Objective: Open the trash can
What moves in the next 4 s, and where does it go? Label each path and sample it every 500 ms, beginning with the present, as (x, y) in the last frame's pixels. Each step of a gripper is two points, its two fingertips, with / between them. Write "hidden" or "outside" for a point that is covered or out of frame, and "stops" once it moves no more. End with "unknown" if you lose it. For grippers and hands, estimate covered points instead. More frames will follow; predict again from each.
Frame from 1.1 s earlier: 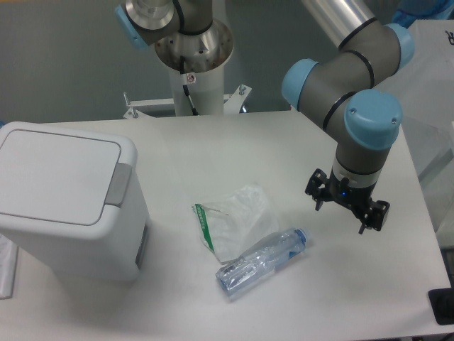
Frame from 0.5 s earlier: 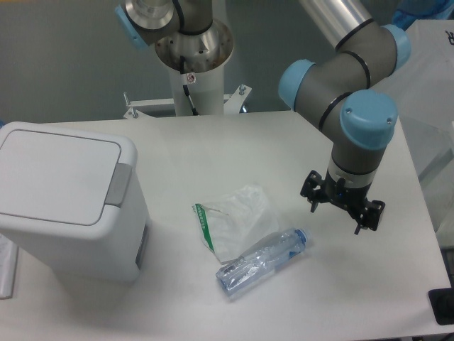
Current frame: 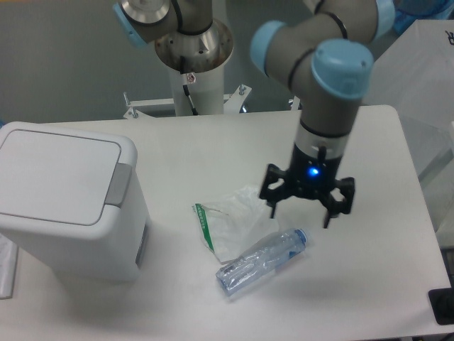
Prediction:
white trash can lid: (58, 177) (58, 177) (58, 177) (58, 177) (58, 177) (41, 163) (7, 140) (7, 151) (7, 151)
gripper: (324, 223)/(274, 214) (233, 223)/(179, 214) (179, 211)/(126, 199) (174, 191)/(121, 179) (177, 198)/(125, 187) (178, 201)/(126, 190) (177, 201)/(125, 190) (238, 206)/(184, 196) (329, 233)/(278, 224)

